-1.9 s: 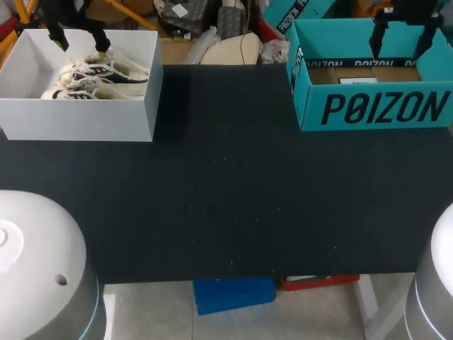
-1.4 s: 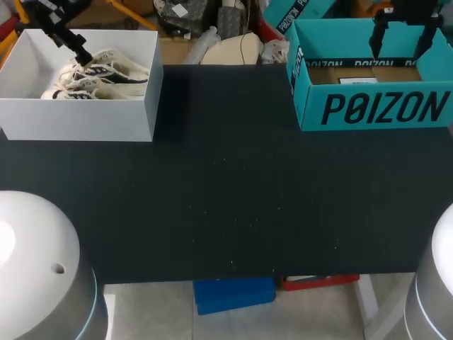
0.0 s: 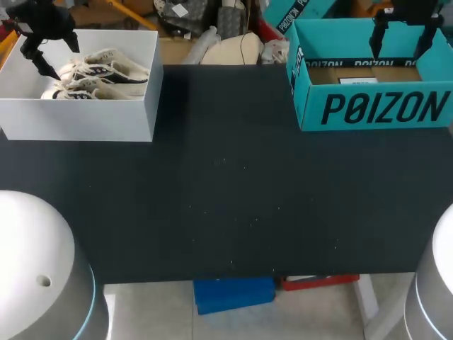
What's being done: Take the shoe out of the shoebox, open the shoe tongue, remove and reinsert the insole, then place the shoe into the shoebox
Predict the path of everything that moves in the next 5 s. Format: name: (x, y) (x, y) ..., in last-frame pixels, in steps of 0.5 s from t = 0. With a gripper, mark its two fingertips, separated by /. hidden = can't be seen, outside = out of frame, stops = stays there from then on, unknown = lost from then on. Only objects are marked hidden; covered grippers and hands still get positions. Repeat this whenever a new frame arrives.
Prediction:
black and white canvas sneaker: (95, 93) (95, 93) (95, 93) (95, 93) (95, 93) (93, 81) (97, 68) (127, 71) (176, 116) (212, 153) (231, 179)
white and blue insole: hidden hidden hidden hidden hidden hidden (99, 73) (130, 76) (178, 122) (214, 159) (233, 183)
robot's left gripper: (76, 53)/(59, 78) (80, 65)/(70, 82) (92, 73)/(88, 83) (102, 82)/(99, 89) (107, 92)/(105, 97) (109, 87)/(109, 88) (107, 51)/(107, 52) (142, 53)/(142, 54) (195, 109)/(195, 110) (228, 141)/(228, 142) (247, 171)/(247, 171)

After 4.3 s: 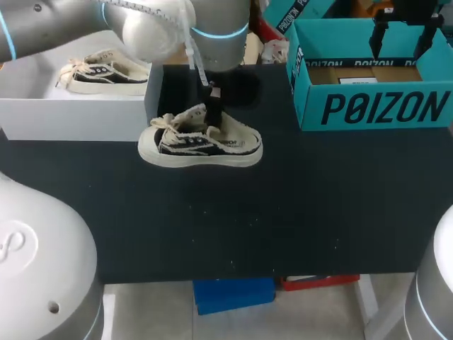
black and white canvas sneaker: (201, 141) (228, 172) (232, 182) stops
white and blue insole: (203, 147) (230, 176) (234, 186) stops
robot's left gripper: (216, 128)/(216, 128) (242, 160)/(242, 161) (262, 165)/(259, 176) (255, 132)/(246, 159) (201, 127)/(192, 155) (181, 128)/(170, 158) stops
robot's right gripper: (376, 59)/(412, 58) (376, 59)/(412, 58) (376, 59)/(412, 58) (376, 59)/(412, 58) (376, 59)/(412, 58) (376, 59)/(412, 58) (324, 49)/(356, 42) (285, 80)/(308, 60) (270, 112)/(276, 86) (277, 129)/(272, 100) (276, 129)/(272, 100)

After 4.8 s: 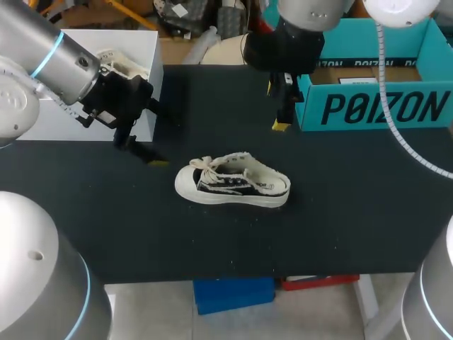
robot's left gripper: (178, 129)/(168, 161) (178, 129)/(168, 161) (178, 129)/(168, 161) (178, 129)/(168, 161) (178, 129)/(168, 161) (178, 129)/(168, 161) (178, 129)/(168, 161) (178, 129)/(168, 161) (178, 129)/(168, 161) (179, 127)/(170, 159) (214, 124)/(220, 150)
robot's right gripper: (276, 129)/(272, 100) (267, 144)/(265, 113) (272, 168)/(276, 134) (273, 179)/(273, 147) (274, 190)/(276, 159) (275, 198)/(280, 168) (272, 202)/(277, 173) (265, 205)/(271, 176) (260, 204)/(265, 178) stops

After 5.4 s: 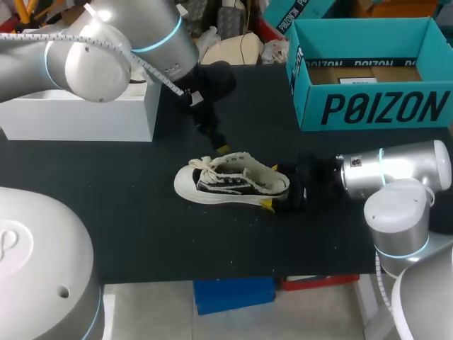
robot's left gripper: (217, 124)/(226, 149) (208, 134)/(229, 156) (200, 137)/(232, 155) (216, 146)/(251, 160) (227, 159)/(259, 174) (227, 163)/(257, 180) (225, 171)/(241, 182) (238, 175)/(238, 175) (230, 159)/(230, 160) (191, 157)/(201, 162) (161, 156)/(194, 169)

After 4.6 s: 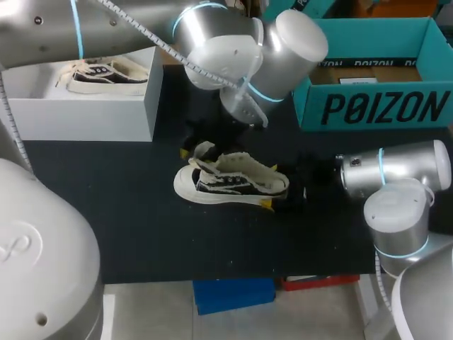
robot's left gripper: (184, 156)/(198, 162) (159, 158)/(192, 170) (158, 165)/(191, 175) (160, 165)/(194, 175) (193, 141)/(218, 150) (244, 150)/(245, 151) (248, 155)/(248, 155) (240, 158)/(240, 158) (240, 173)/(240, 173) (244, 174)/(244, 174) (240, 188)/(240, 188)

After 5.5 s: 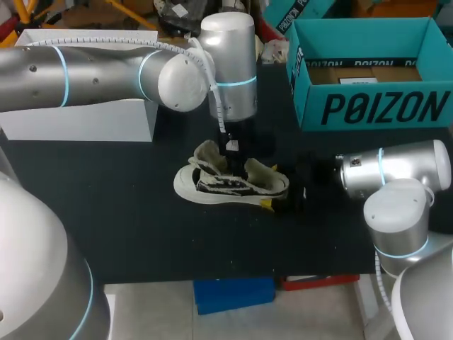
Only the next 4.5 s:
white and blue insole: (234, 186) (234, 186) (234, 186) (234, 186) (234, 185) (234, 183) (236, 180) (239, 178) (243, 177) (245, 177)
robot's left gripper: (242, 196)/(242, 196) (241, 198)/(241, 198) (241, 190)/(239, 199) (238, 187)/(236, 199) (238, 183)/(237, 195) (235, 181)/(235, 190) (238, 186)/(238, 187) (242, 175)/(242, 176) (247, 173)/(247, 174) (250, 180)/(250, 182)

